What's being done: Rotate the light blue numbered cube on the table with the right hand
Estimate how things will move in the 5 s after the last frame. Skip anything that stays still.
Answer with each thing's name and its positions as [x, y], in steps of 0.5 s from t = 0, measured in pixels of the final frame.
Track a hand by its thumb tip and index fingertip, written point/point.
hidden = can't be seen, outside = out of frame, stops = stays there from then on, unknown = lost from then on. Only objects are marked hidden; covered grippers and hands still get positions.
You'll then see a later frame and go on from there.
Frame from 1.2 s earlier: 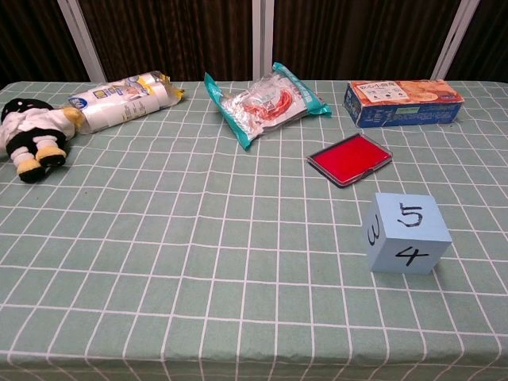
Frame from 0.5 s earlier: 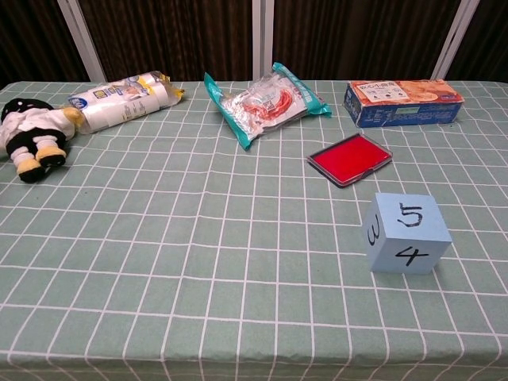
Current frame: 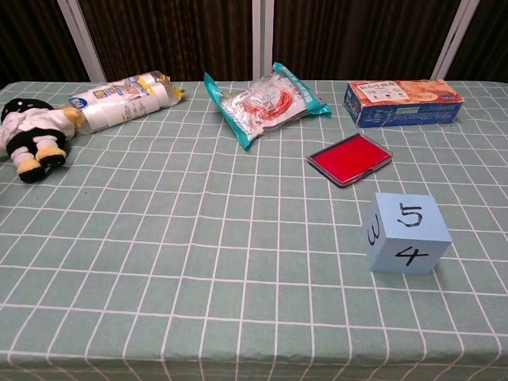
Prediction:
light blue numbered cube: [405, 233] [405, 233] [405, 233] [395, 231] [361, 223] [344, 221] [335, 219] [324, 217] [328, 226] [332, 229] [337, 228]
right robot hand: outside outside [504, 234]/[477, 250] [476, 231]/[441, 247] [422, 229]/[383, 243] [375, 225]/[333, 239] [345, 211]/[304, 224] [322, 211]/[275, 220] [334, 207]/[281, 214] [337, 206]/[291, 221] [338, 207]/[304, 232]

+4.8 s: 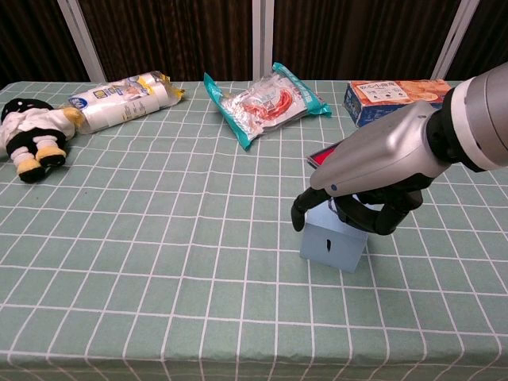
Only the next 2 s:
light blue numbered cube: [337, 229] [337, 228] [332, 214] [339, 208] [347, 203]
right robot hand: [337, 207]/[298, 229] [339, 206]/[314, 235] [333, 189]/[306, 214] [339, 172]/[305, 195] [355, 160]/[313, 173]

